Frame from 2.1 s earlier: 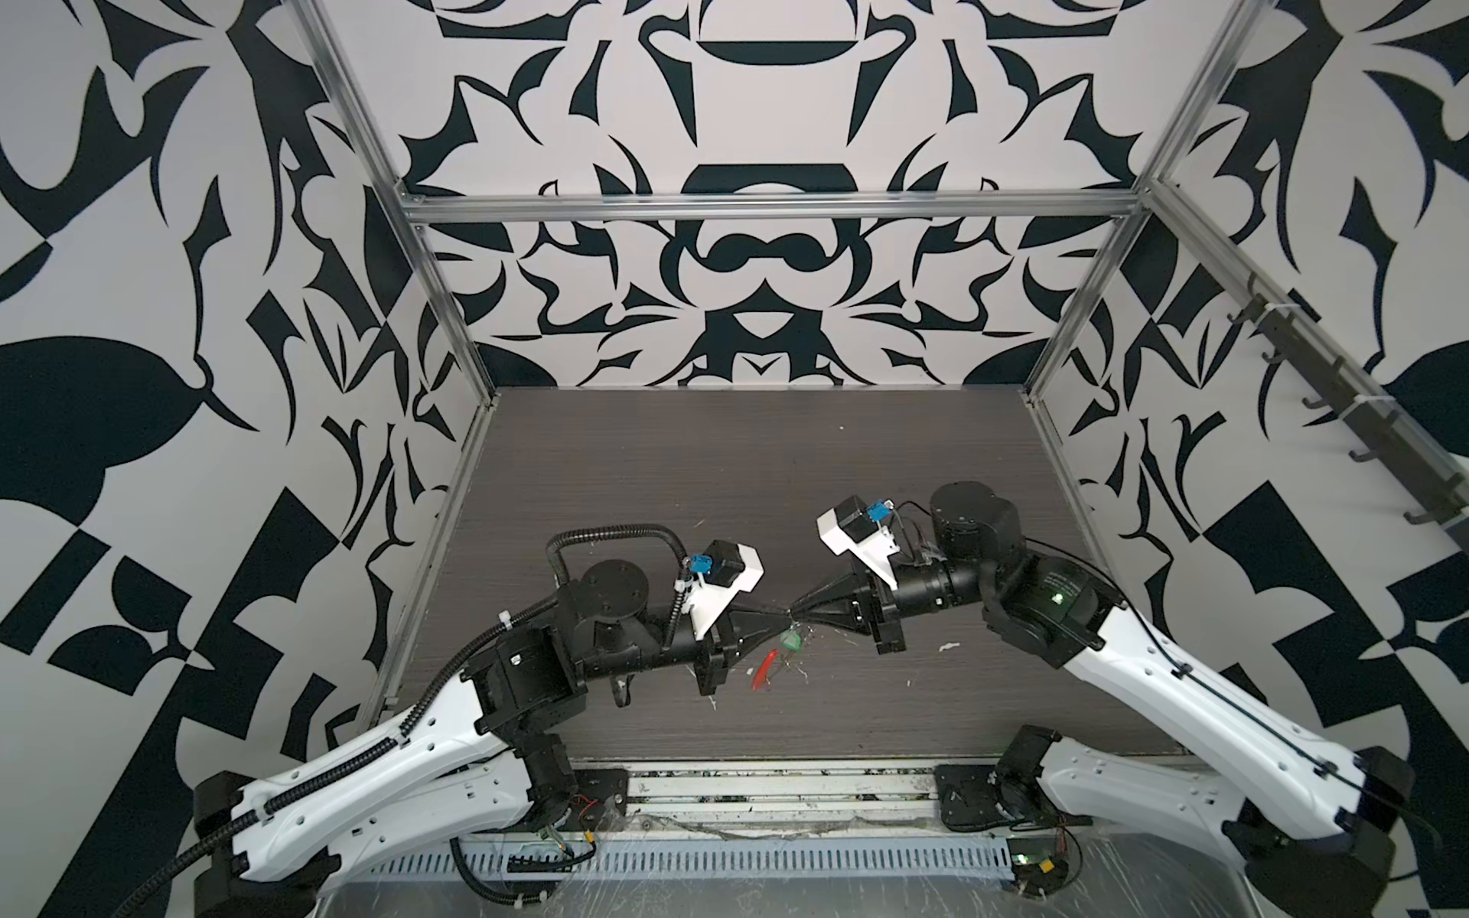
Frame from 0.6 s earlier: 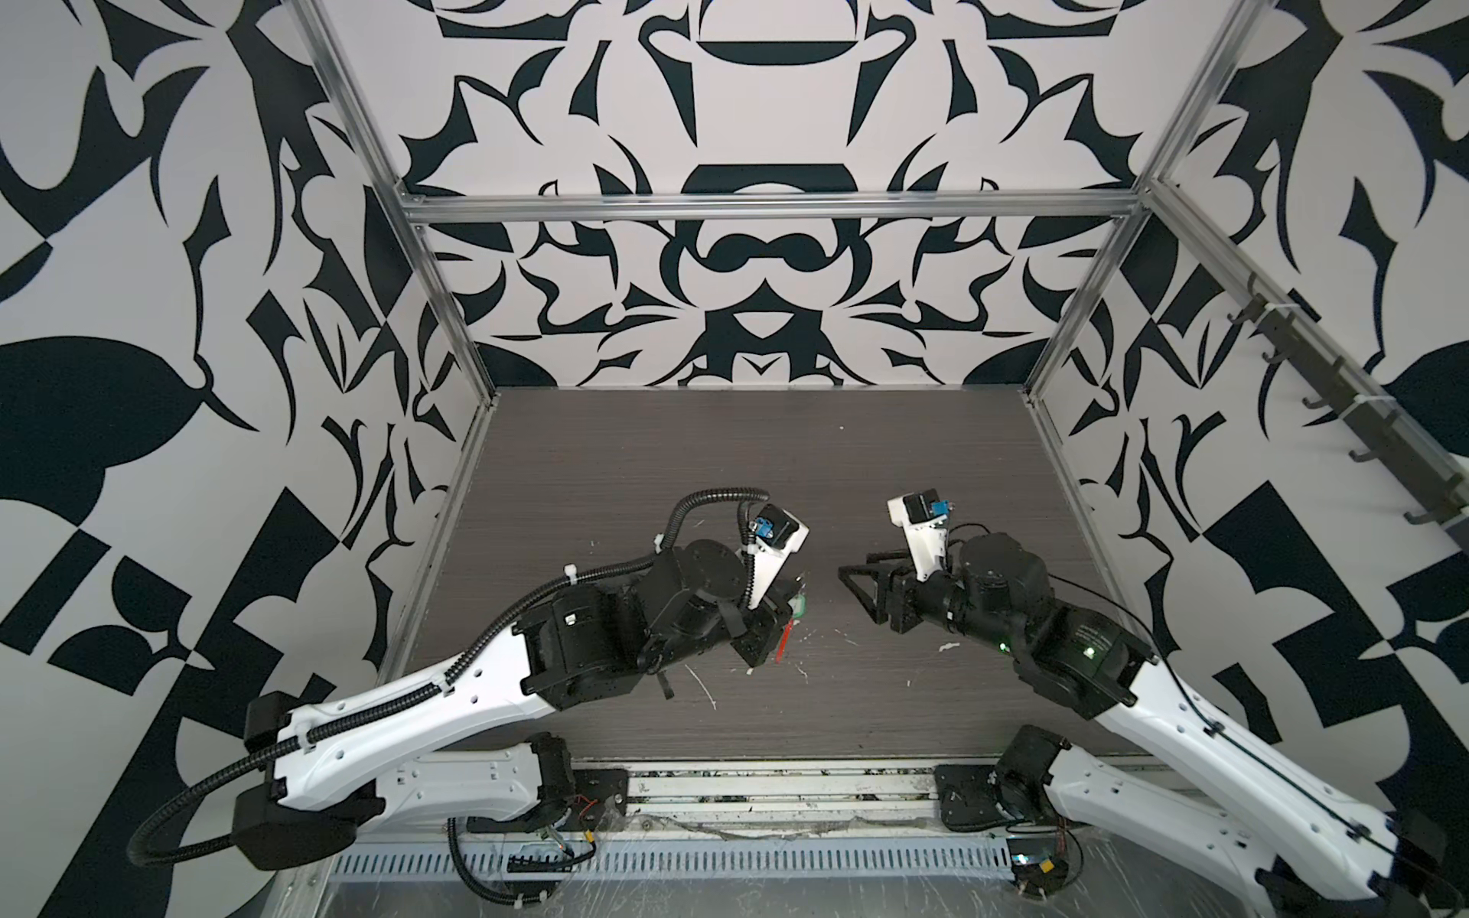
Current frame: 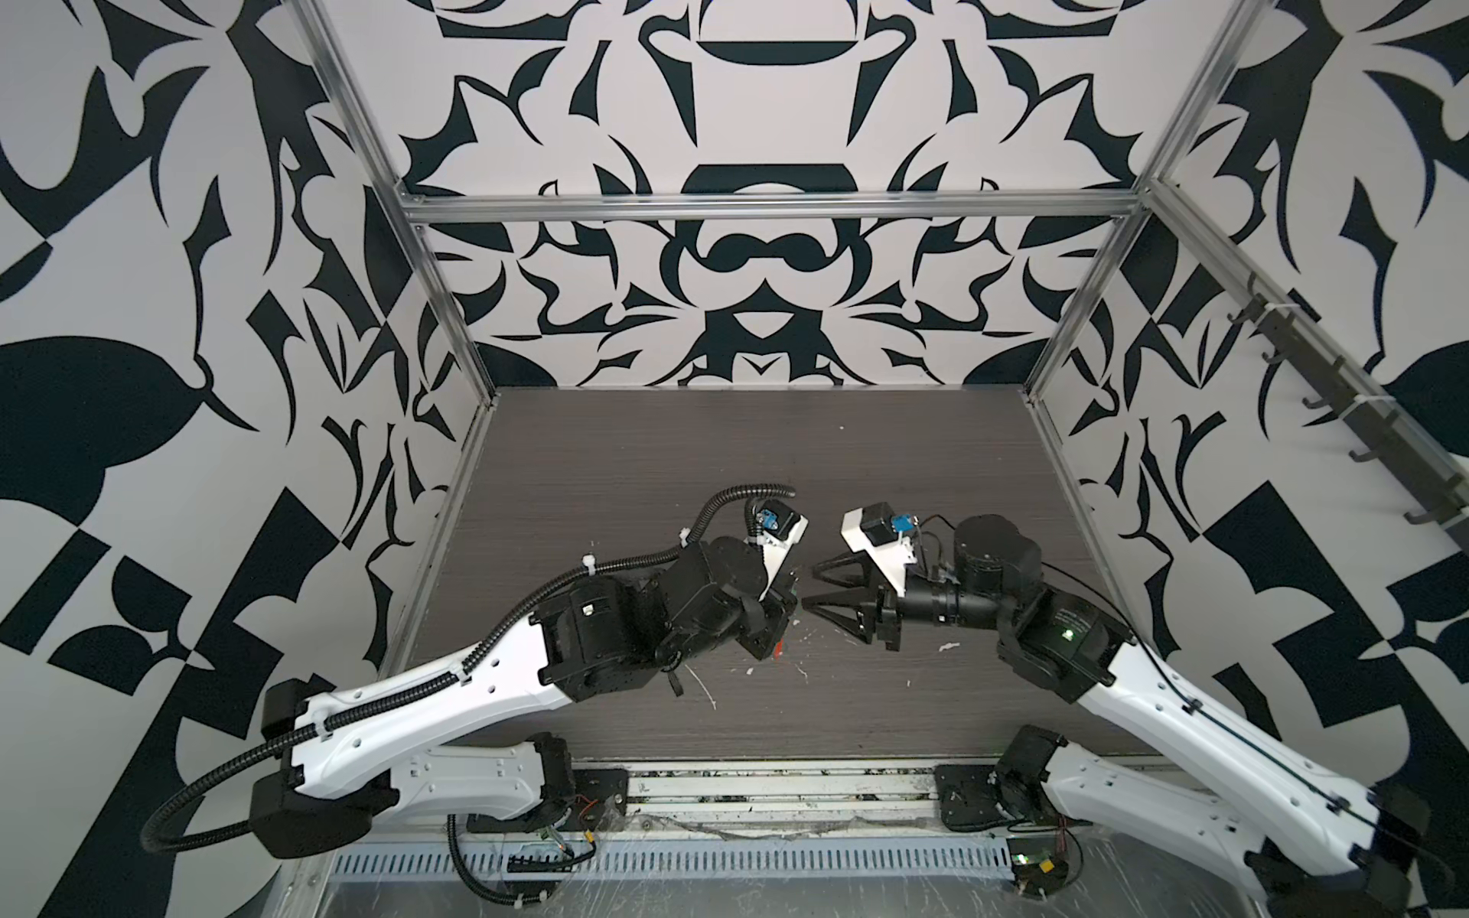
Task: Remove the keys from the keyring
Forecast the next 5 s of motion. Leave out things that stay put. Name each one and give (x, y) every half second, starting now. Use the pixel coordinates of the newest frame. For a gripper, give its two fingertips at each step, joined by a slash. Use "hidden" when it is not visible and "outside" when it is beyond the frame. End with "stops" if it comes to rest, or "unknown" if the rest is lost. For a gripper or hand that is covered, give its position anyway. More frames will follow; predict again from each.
robot's left gripper: (791, 580)/(792, 581) (792, 582)/(793, 583) (789, 581)/(790, 581) (788, 580)/(789, 580) (791, 582)/(791, 582) (790, 582)/(790, 582) (772, 570)/(794, 587) (737, 565)/(767, 589) (763, 580)/(792, 611) (772, 564)/(802, 596) (774, 561)/(796, 585)
robot's right gripper: (805, 601)/(812, 572) (801, 582)/(805, 553) (797, 584)/(797, 569) (796, 577)/(796, 576) (795, 580)/(795, 571) (797, 582)/(796, 578) (798, 582)/(798, 582) (800, 577)/(800, 577) (798, 556)/(798, 555) stops

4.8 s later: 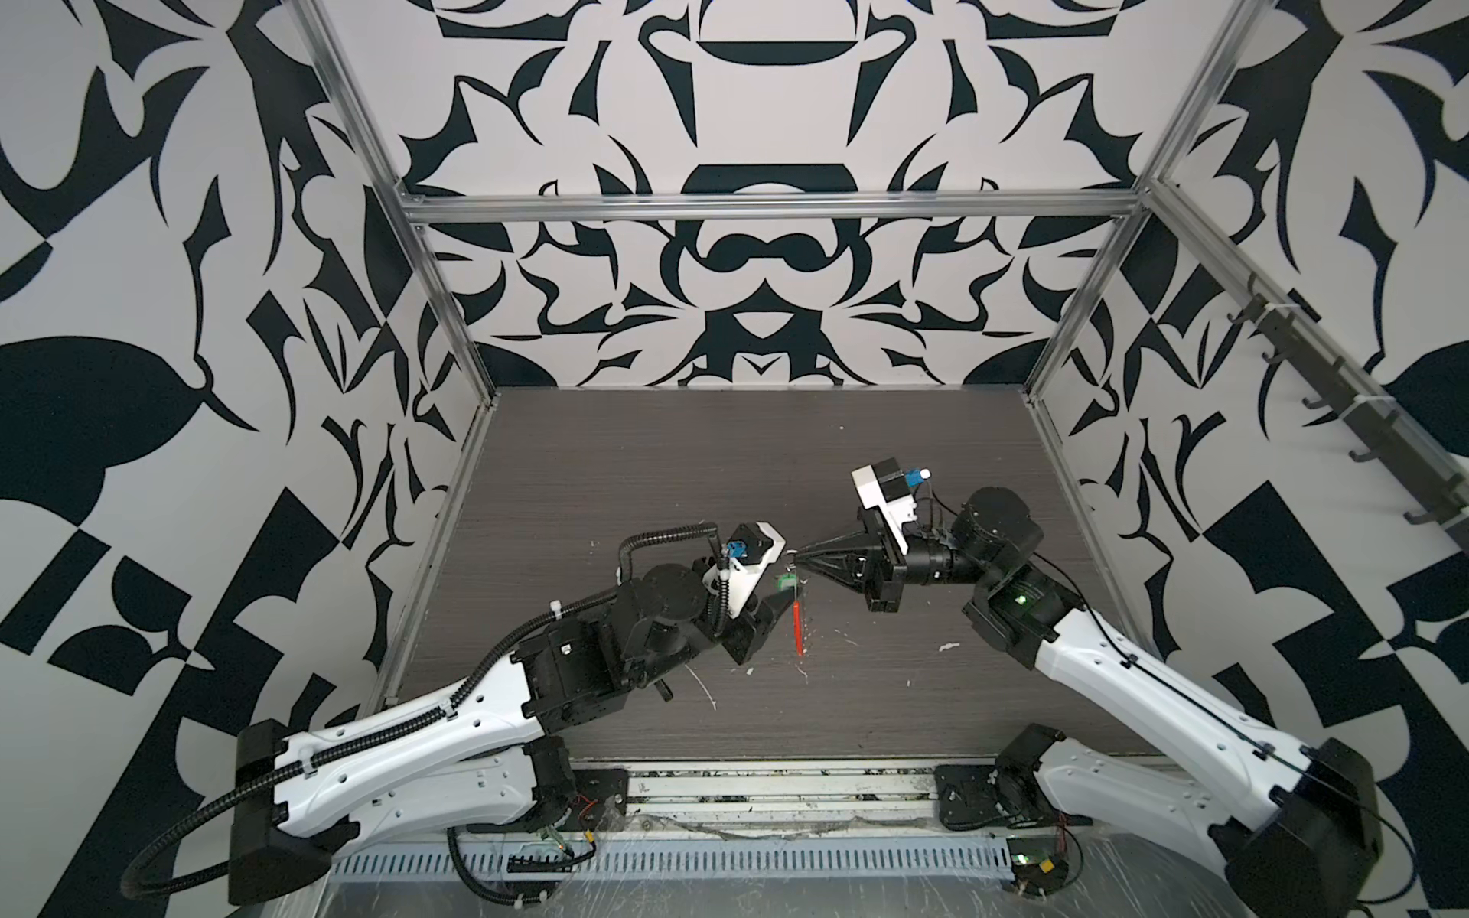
metal keyring with red sleeve: (796, 610) (796, 613) (812, 597) (829, 581) (823, 583) (817, 607) (813, 615) stops
robot's left gripper: (772, 560)/(799, 589) (784, 565)/(796, 580) (803, 571)/(804, 572) (807, 549)/(808, 550) (792, 546)/(809, 561) (784, 567)/(811, 595) (767, 574)/(786, 599) (785, 568)/(799, 589) (801, 578)/(805, 584) (788, 560)/(805, 584) (789, 556)/(799, 571)

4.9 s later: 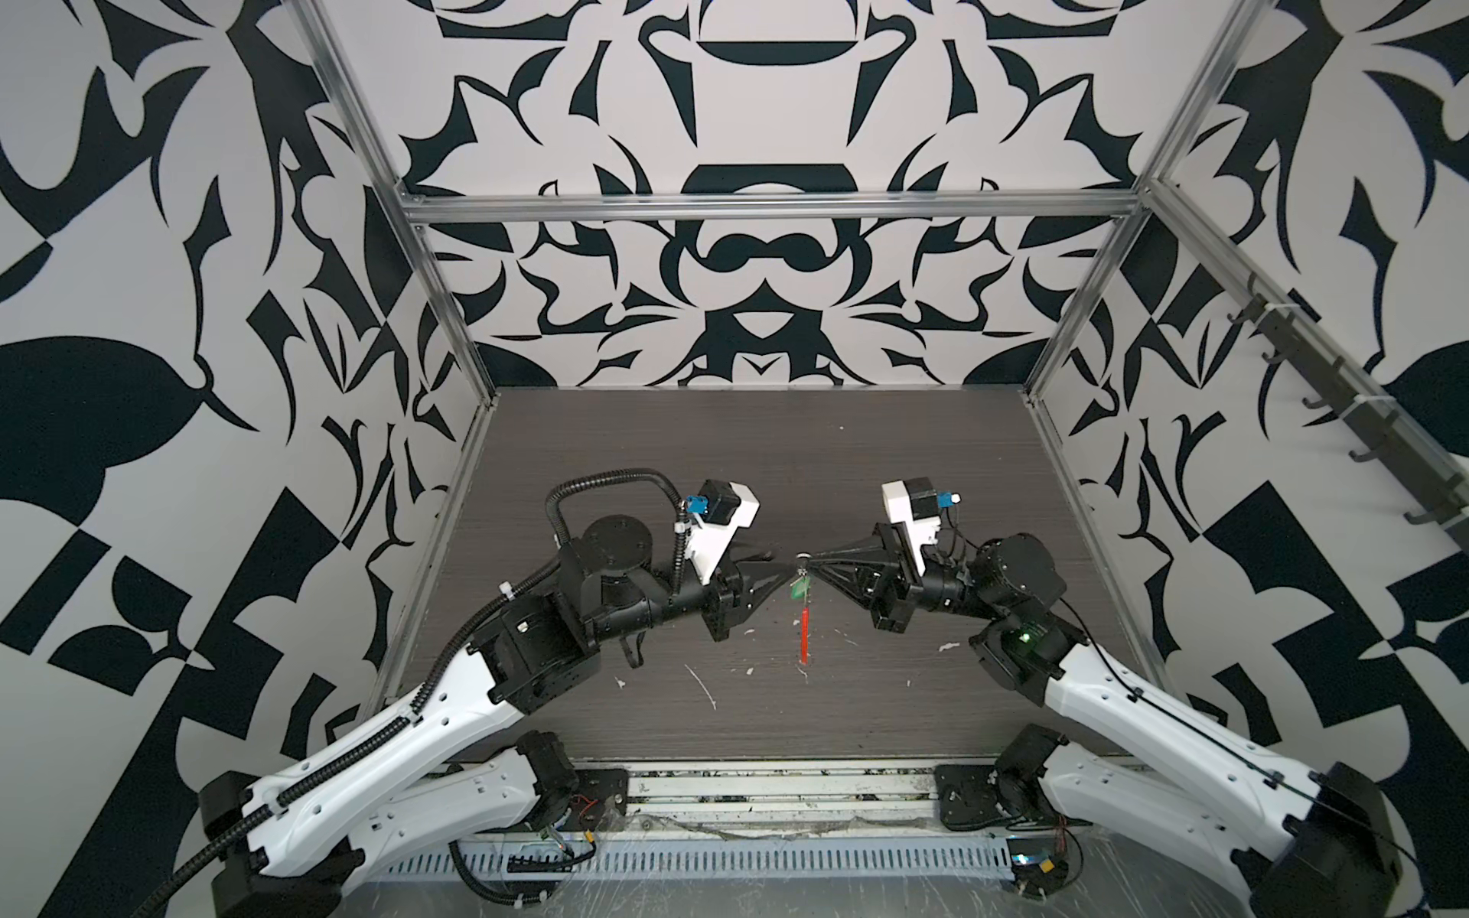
metal keyring with red sleeve: (803, 615) (806, 615) (803, 613) (796, 610) (816, 626) (826, 643) (833, 656) (832, 653) (831, 651) (819, 633) (828, 616)
green-capped key: (799, 590) (801, 592) (801, 590) (787, 585) (804, 606) (815, 629) (822, 646) (821, 641) (820, 636) (819, 615) (824, 589)
robot's left gripper: (782, 549)/(796, 569) (797, 565)/(799, 569) (800, 564)/(801, 565) (790, 557)/(790, 558) (806, 578)/(807, 579) (809, 604)/(810, 604) (819, 619)/(820, 619) (822, 619)/(823, 620) (821, 616)/(822, 617) (787, 571)/(809, 599) (806, 561)/(830, 597)
robot's right gripper: (809, 563)/(809, 562) (809, 561)/(809, 560) (807, 559)/(807, 558) (842, 585)/(845, 555) (846, 582)/(862, 559) (829, 612)/(835, 587) (828, 618)/(829, 593) (829, 619)/(829, 607) (829, 614)/(829, 614) (833, 588)/(833, 588) (838, 567)/(838, 566)

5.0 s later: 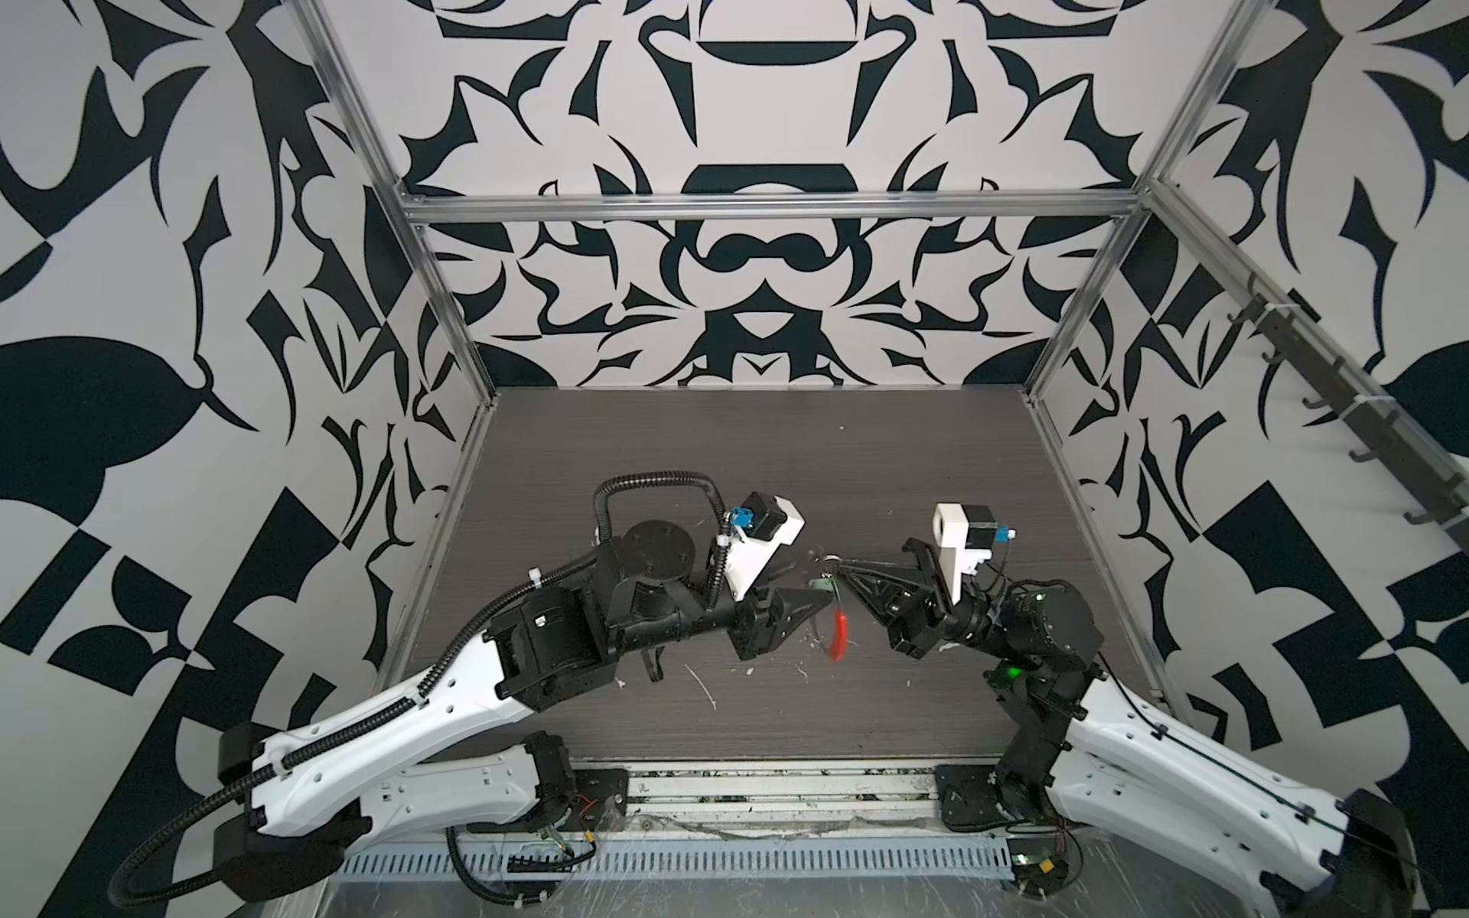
metal keyring with red sleeve: (829, 615) (836, 622) (819, 624) (823, 623) (842, 635) (834, 652) (828, 652) (825, 652) (821, 650) (817, 650) (807, 654)
green-capped key: (824, 588) (827, 587) (831, 597) (833, 610) (839, 629) (835, 638) (826, 641) (816, 637) (813, 631) stops
robot's left gripper: (808, 561)/(832, 598) (826, 575)/(833, 586) (829, 584)/(830, 586) (840, 607)/(841, 609) (844, 629)/(845, 630) (838, 641)/(839, 643) (825, 637)/(826, 639) (815, 628)/(816, 630) stops
robot's right gripper: (837, 567)/(837, 567) (836, 571)/(836, 570) (844, 578)/(844, 577) (835, 581)/(835, 581) (834, 595)/(833, 595) (836, 602)/(836, 601) (841, 603)/(841, 602) (841, 603)/(841, 602) (841, 605)/(841, 604) (828, 600)/(828, 599) (816, 606)/(816, 605)

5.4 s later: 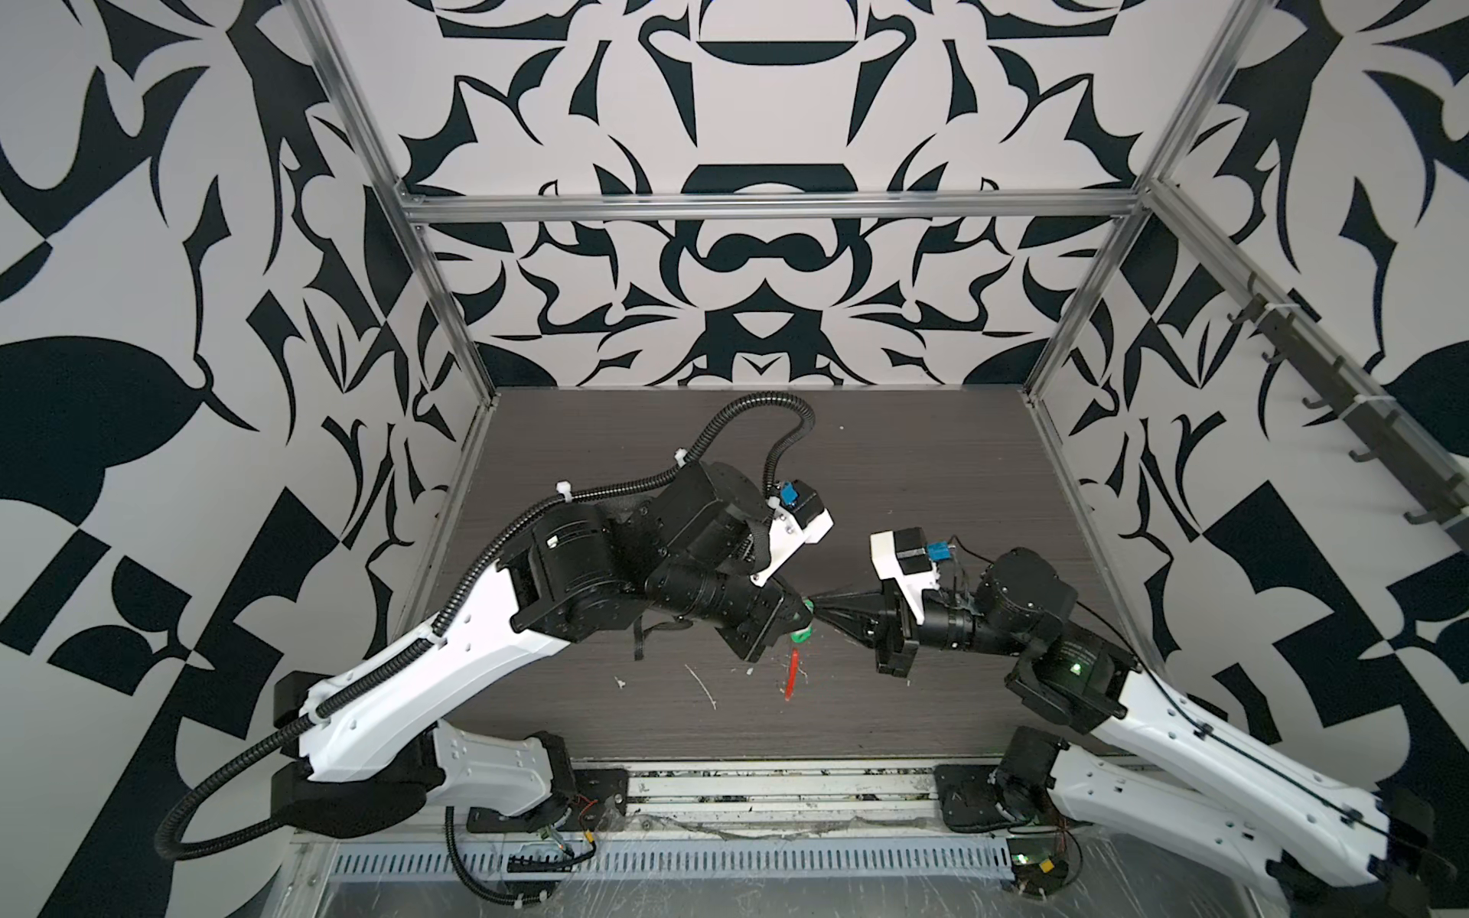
metal keyring with red sleeve: (796, 652) (796, 620) (806, 601) (785, 597) (798, 613) (801, 638) (813, 636) (819, 640) (808, 635) stops
green-capped key: (801, 629) (813, 606) hidden hidden (831, 562) (835, 583) stops
robot's left gripper: (809, 621)/(810, 622) (819, 588)/(827, 594) (841, 568)/(862, 583) (862, 544)/(889, 571) (780, 577)/(803, 616) (797, 573)/(809, 600) (806, 575)/(818, 603) (812, 580)/(821, 601) (816, 587)/(822, 601) (816, 593)/(816, 594) (812, 581)/(813, 582)
robot's right gripper: (800, 605)/(800, 604) (795, 576)/(795, 575) (806, 550)/(806, 550) (792, 558)/(792, 558) (824, 574)/(824, 574) (819, 596)/(819, 595) (820, 595)/(820, 595) (821, 596)/(821, 596) (822, 595)/(822, 595) (823, 594)/(823, 594) (833, 602)/(833, 583)

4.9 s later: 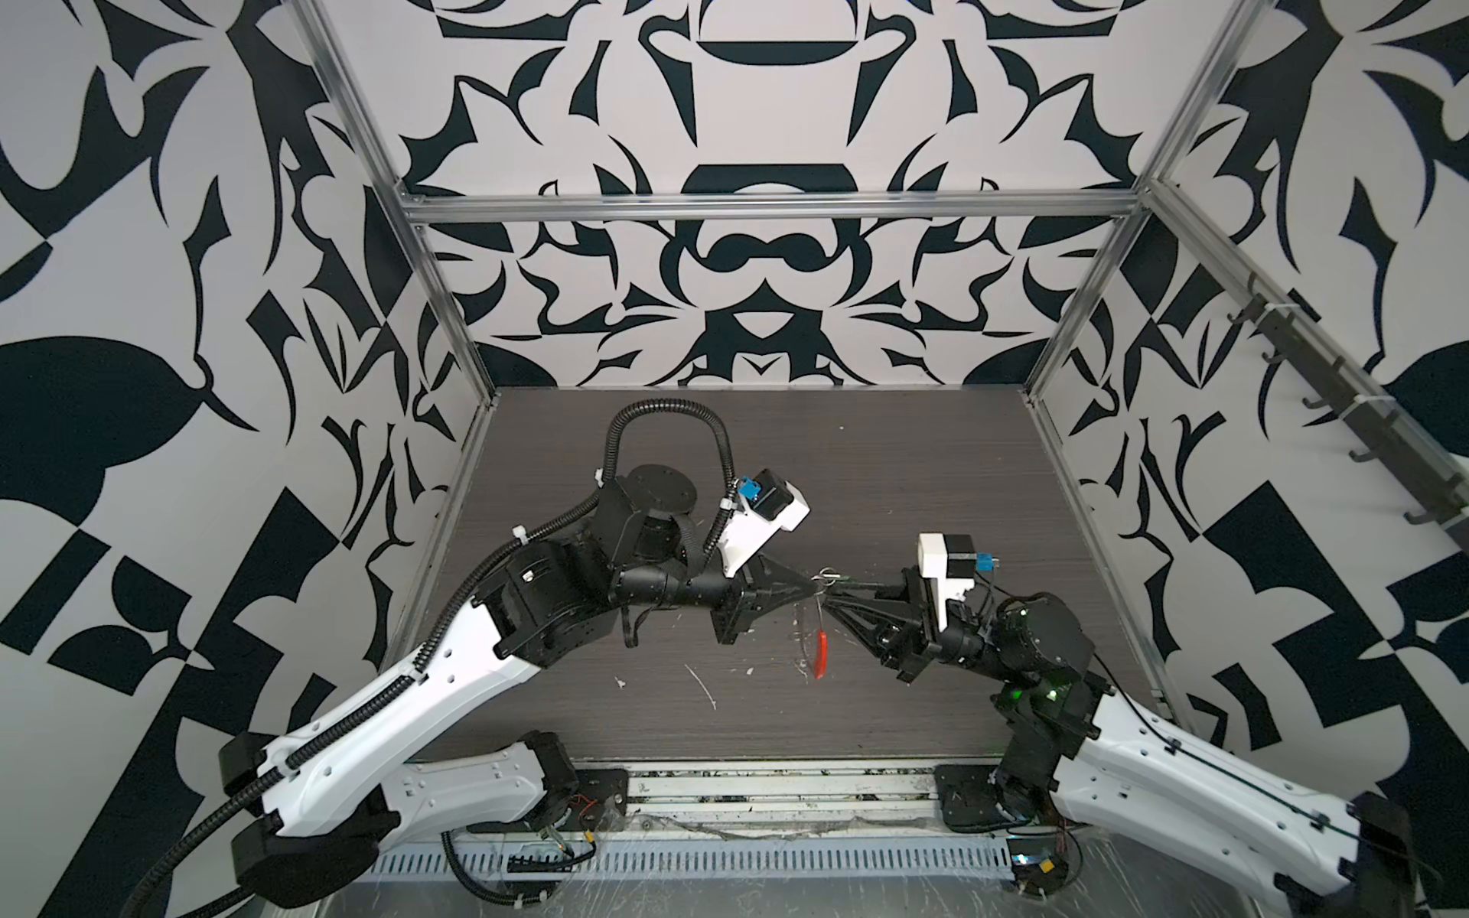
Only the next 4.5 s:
metal keyring with red sleeve: (813, 631) (820, 625) (828, 643) (824, 655) (821, 661) (816, 657) (816, 653) stops
green-capped key: (833, 576) (829, 588) (833, 614) stops
robot's left gripper: (814, 587)/(814, 587) (814, 584)/(814, 585) (827, 606)/(827, 606) (825, 617)/(825, 618) (825, 619)/(826, 619) (825, 617)/(825, 618) (823, 613)/(824, 614) stops
robot's right gripper: (826, 599)/(826, 586) (864, 602)/(870, 573) (841, 618)/(849, 584) (838, 620)/(843, 589) (836, 617)/(839, 595) (836, 612)/(837, 598) (835, 610)/(837, 600) (833, 613)/(837, 590) (834, 606)/(835, 597) (835, 599)/(835, 599)

